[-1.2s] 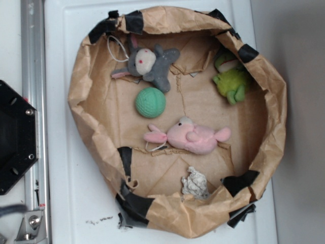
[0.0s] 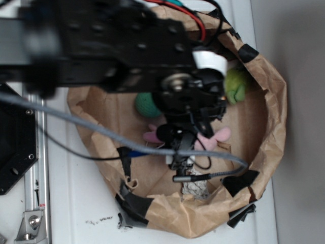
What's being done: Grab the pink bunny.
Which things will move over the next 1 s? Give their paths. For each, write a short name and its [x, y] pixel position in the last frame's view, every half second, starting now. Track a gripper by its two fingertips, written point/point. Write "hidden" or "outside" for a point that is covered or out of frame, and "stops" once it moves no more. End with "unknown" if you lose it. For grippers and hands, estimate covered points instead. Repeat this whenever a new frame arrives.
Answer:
robot's right gripper: [187, 110]/[188, 157] [202, 129]/[193, 170] [206, 134]/[197, 167]

